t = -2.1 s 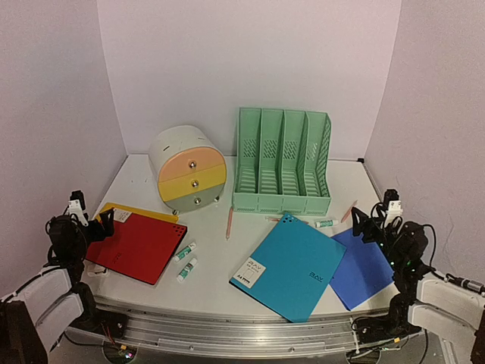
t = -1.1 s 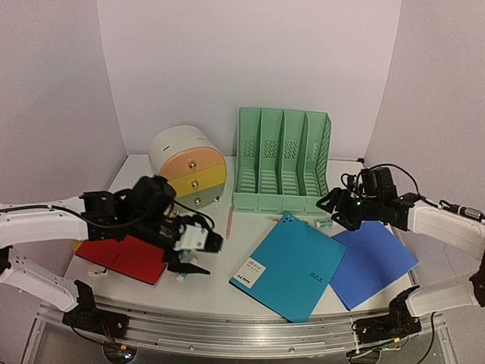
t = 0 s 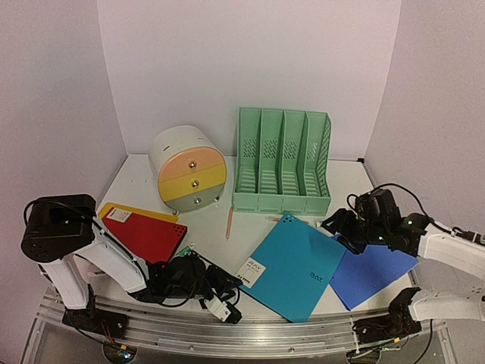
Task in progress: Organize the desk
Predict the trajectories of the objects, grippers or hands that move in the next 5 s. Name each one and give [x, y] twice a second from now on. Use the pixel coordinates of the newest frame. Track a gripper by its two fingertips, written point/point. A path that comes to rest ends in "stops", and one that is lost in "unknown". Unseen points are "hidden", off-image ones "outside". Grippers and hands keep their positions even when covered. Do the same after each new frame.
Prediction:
teal folder: [288, 268] [290, 267] [297, 265] [302, 251] [299, 255] [301, 248] [304, 235] [309, 186] [298, 154] [265, 147] [245, 152]
robot's left gripper: [242, 282]/[235, 293] [249, 281]/[242, 290] [253, 278]/[252, 278] [265, 254]/[264, 254] [262, 258]/[262, 258] [258, 257]/[258, 257] [259, 261]/[250, 283] [240, 174]/[234, 204] [206, 82]/[206, 107] [220, 133]/[219, 146] [212, 133]/[221, 137]
robot's right gripper: [323, 225]/[337, 239] [320, 228]/[335, 241] [316, 235]/[331, 249] [317, 261]/[340, 280] [312, 270]/[331, 293] [315, 263]/[320, 274] [329, 242]/[329, 243] [351, 182]/[351, 183] [317, 170]/[317, 169] [303, 166]/[303, 166] [306, 119]/[333, 103]

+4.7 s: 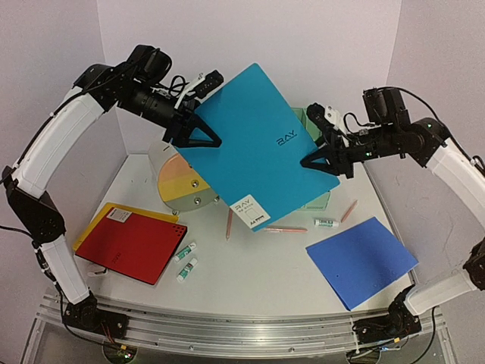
teal folder: [255, 146] [237, 155] [233, 160] [233, 163] [236, 164] [250, 156] [285, 133] [333, 99] [329, 115] [322, 130] [317, 141]
robot's left gripper: [221, 133]/[221, 144] [210, 130]/[220, 131] [208, 142]/[220, 139] [211, 143]/[223, 138] [209, 145]/[221, 139] [207, 103]/[223, 103] [181, 33]/[197, 46] [183, 113]/[202, 132] [185, 122]/[205, 142] [183, 121]/[204, 142] [179, 122]/[200, 142]
robot's right gripper: [302, 162]/[303, 154] [308, 107]/[336, 95] [191, 213]/[217, 176] [192, 183]/[212, 161] [207, 162]/[211, 158] [235, 151]/[240, 147] [304, 100]/[312, 99] [339, 87]/[346, 88] [336, 105]/[341, 106] [320, 117]/[325, 117] [313, 130]/[319, 130]

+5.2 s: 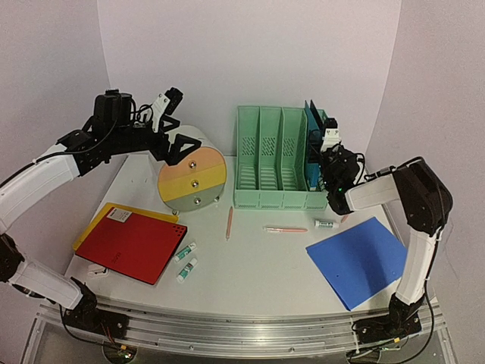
red folder: [132, 244] [132, 244] [132, 244] [134, 242] [137, 240] [138, 239] [138, 238] [138, 237] [138, 225] [140, 217] [160, 210]
robot's left gripper: [179, 124]/[199, 144] [183, 168]/[188, 199] [140, 251]/[132, 285] [143, 258]/[137, 284] [148, 259]/[144, 274] [154, 257]/[148, 280] [166, 259]/[161, 279] [164, 254]/[161, 272] [166, 246]/[166, 247] [162, 219]/[162, 221] [172, 187]/[172, 188]
robot's right gripper: [311, 132]/[326, 131] [309, 119]/[335, 123] [285, 126]/[313, 129] [279, 134]/[308, 135] [277, 136]/[305, 135] [270, 138]/[298, 134] [270, 138]/[298, 133] [268, 137]/[295, 129] [269, 134]/[296, 126] [254, 151]/[280, 137] [253, 187]/[266, 172]

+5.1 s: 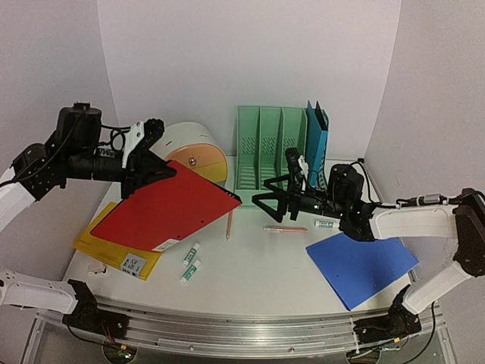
red folder: [165, 209] [188, 177] [201, 157] [229, 132] [300, 96] [312, 100] [303, 106] [297, 129] [297, 141] [298, 146] [298, 146]
robot's left gripper: [175, 170]/[175, 172] [183, 124]/[183, 125] [180, 104]/[180, 104] [147, 80]/[171, 103] [143, 89]/[168, 114] [144, 94]/[170, 119] [143, 95]/[170, 120] [142, 95]/[169, 120] [147, 107]/[171, 134] [165, 211]/[162, 248] [134, 264]/[122, 295]
robot's right gripper: [254, 198]/[265, 183] [245, 195]/[251, 177] [239, 179]/[239, 176] [263, 136]/[266, 135] [317, 96]/[323, 97] [316, 98]/[323, 99] [303, 106]/[309, 107] [296, 141]/[302, 141] [284, 150]/[305, 151] [281, 147]/[307, 150] [213, 198]/[235, 202]

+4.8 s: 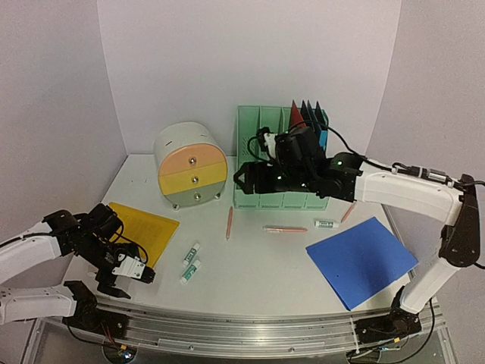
robot's left gripper: [141, 265]/[129, 297] [121, 250]/[116, 280] [118, 234]/[113, 265] [121, 238]/[115, 267] [116, 238]/[112, 265] [117, 236]/[112, 263] stops
robot's right gripper: [236, 177]/[261, 177] [176, 222]/[194, 230] [138, 240]/[152, 251] [133, 249]/[146, 262] [148, 249]/[159, 261] [142, 257]/[155, 270] [138, 262]/[149, 274] [141, 265]/[149, 272] [143, 264]/[148, 268] [136, 259]/[137, 260] [135, 257]/[136, 257]

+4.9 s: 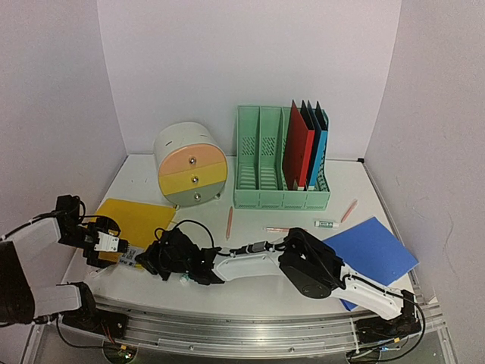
yellow folder: [127, 231] [123, 227] [117, 217] [118, 192] [121, 181] [126, 183] [227, 85] [185, 58] [166, 46] [189, 27] [182, 28]
robot's left gripper: [119, 231]/[115, 262] [118, 232]/[118, 248] [106, 215]/[106, 219] [95, 172]/[95, 177] [98, 175]/[97, 182] [100, 167]/[100, 183] [83, 83]/[96, 104] [118, 61]/[107, 60] [108, 51]/[92, 54] [117, 59]/[98, 67] [125, 47]/[107, 49]
robot's right gripper: [137, 259]/[138, 260] [133, 246]/[133, 246] [125, 220]/[132, 231] [139, 171]/[171, 159] [136, 212]/[147, 167] [133, 188]/[133, 187] [244, 105]/[244, 104] [237, 52]/[237, 52] [208, 59]/[208, 58] [244, 30]/[244, 30] [215, 45]/[215, 45]

